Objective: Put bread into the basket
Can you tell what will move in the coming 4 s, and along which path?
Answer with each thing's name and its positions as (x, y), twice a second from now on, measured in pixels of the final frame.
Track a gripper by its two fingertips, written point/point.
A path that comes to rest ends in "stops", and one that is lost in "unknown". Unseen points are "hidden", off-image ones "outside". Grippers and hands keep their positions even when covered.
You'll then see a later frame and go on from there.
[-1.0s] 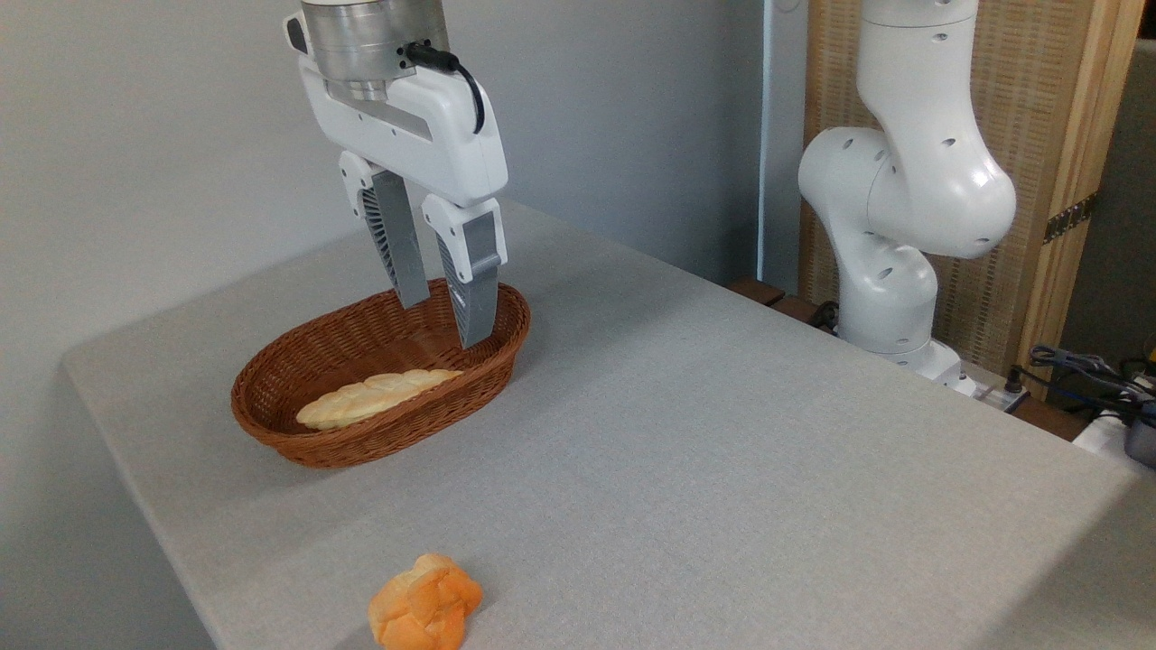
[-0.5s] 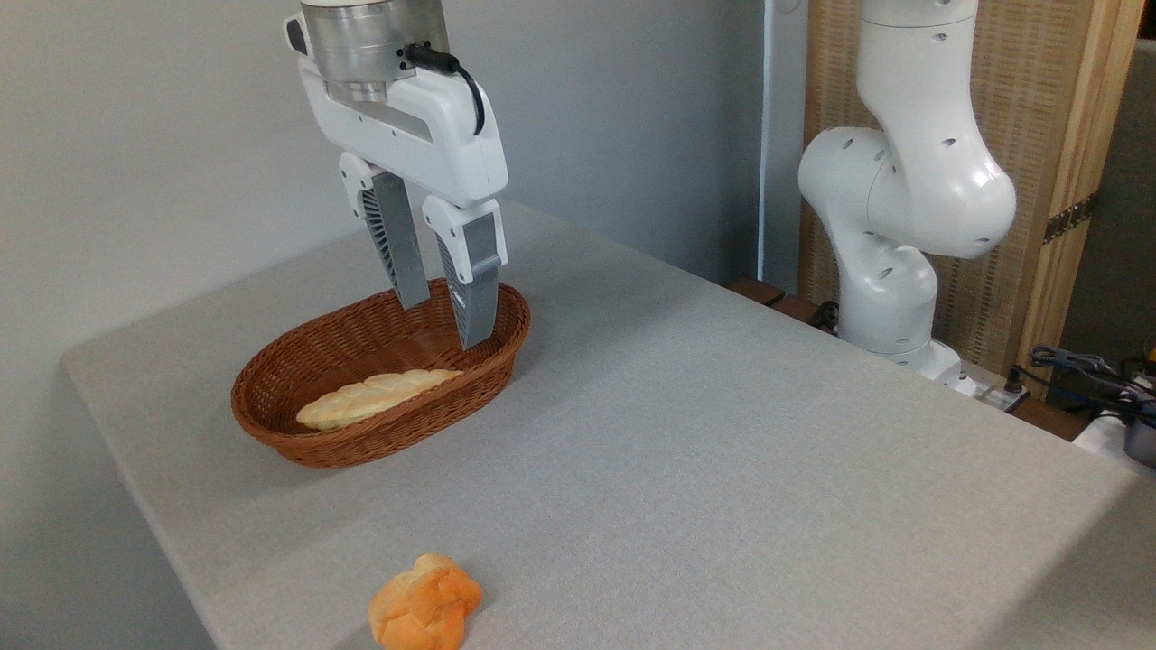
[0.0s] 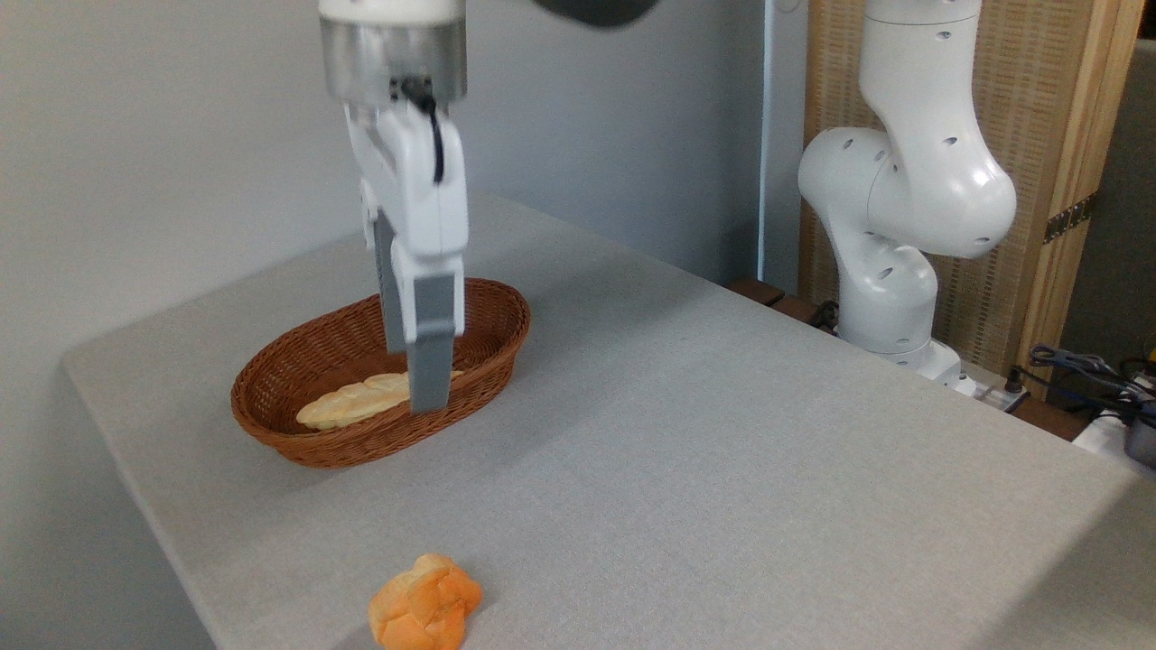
round orange bread roll: (424, 607) (424, 607) (423, 607) (418, 599) (420, 554) (437, 462) (454, 371) (462, 339) (464, 347)
robot gripper: (399, 350)/(428, 410) (408, 504)/(426, 572) (402, 557)/(417, 621) (403, 583)/(411, 627) (412, 550)/(417, 572) (426, 453)/(438, 472) (440, 356)/(459, 372) (430, 308)/(465, 330) (403, 292)/(461, 326)

